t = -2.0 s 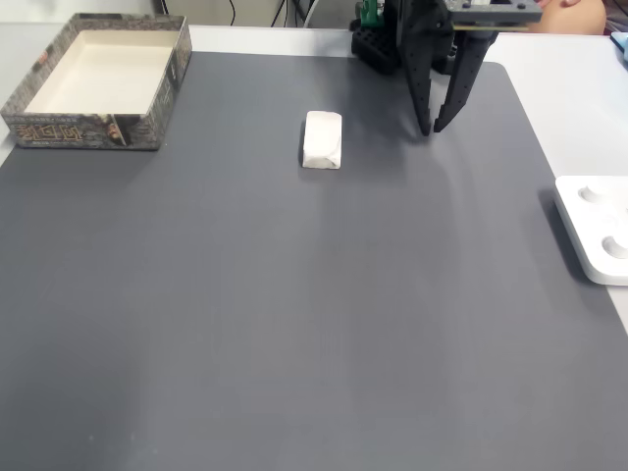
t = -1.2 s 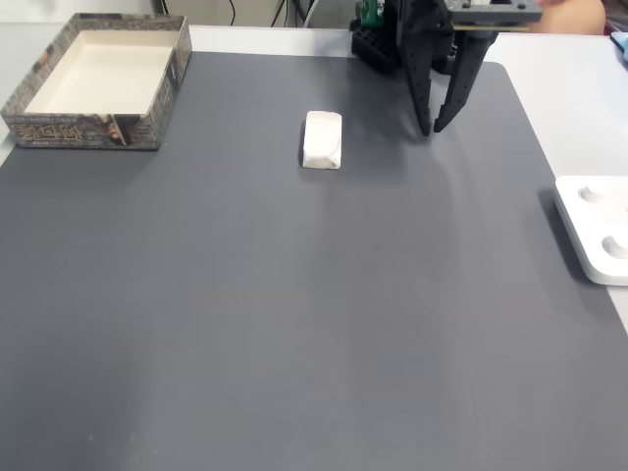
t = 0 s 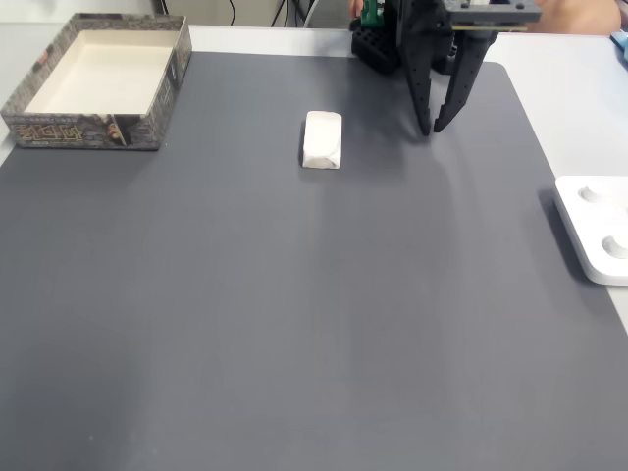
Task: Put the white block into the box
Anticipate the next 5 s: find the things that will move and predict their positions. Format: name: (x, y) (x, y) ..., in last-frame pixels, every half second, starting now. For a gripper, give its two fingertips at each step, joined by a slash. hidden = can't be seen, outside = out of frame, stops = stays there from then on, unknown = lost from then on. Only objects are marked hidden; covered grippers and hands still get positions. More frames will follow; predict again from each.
black robot gripper: (426, 134)/(437, 131) (406, 107)/(417, 104) (382, 87)/(394, 84) (343, 93)/(354, 89) (317, 99)/(333, 95) (308, 105)/(338, 103) (300, 111)/(343, 110) (284, 114)/(363, 109) (289, 129)/(366, 122) (291, 136)/(364, 131) (293, 140)/(362, 137)

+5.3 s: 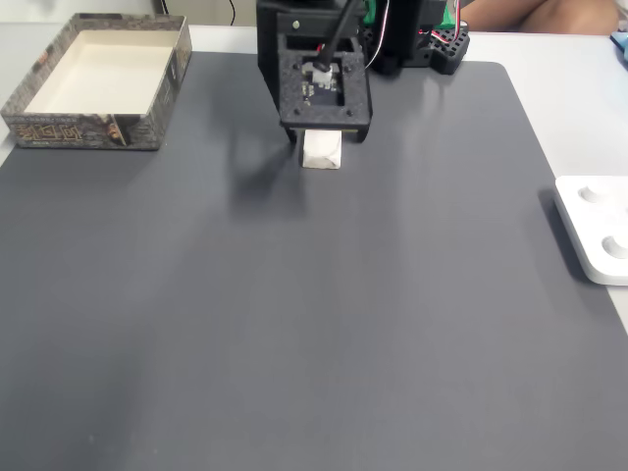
white block: (322, 139) (322, 135) (323, 131) (300, 86) (231, 17) (132, 3) (119, 31) (107, 58) (97, 82) (100, 87) (101, 90)
black robot gripper: (293, 142)/(360, 141) (297, 138)/(353, 137) (301, 133)/(346, 133) (282, 89)/(323, 92) (215, 15)/(259, 27) outside outside outside (78, 77)/(120, 86) (82, 83)/(128, 93) (73, 79)/(141, 91)

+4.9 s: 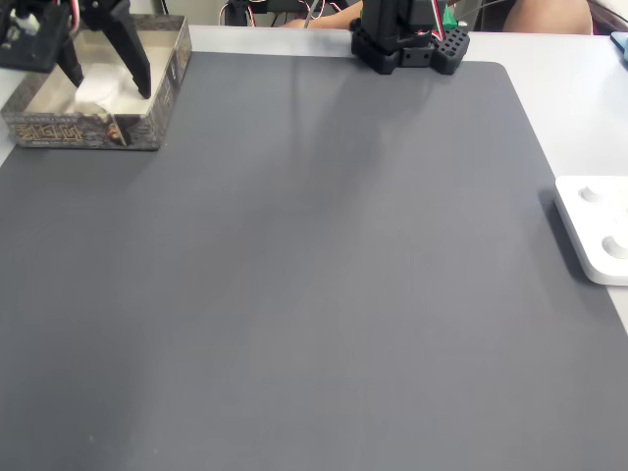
black robot gripper: (80, 86)/(146, 97) (49, 52)/(123, 67) outside outside outside (469, 83)/(483, 79) (463, 106)/(476, 101) (457, 128)/(468, 123) (450, 135)/(462, 131) (437, 134)/(447, 132) (437, 134)/(447, 132)

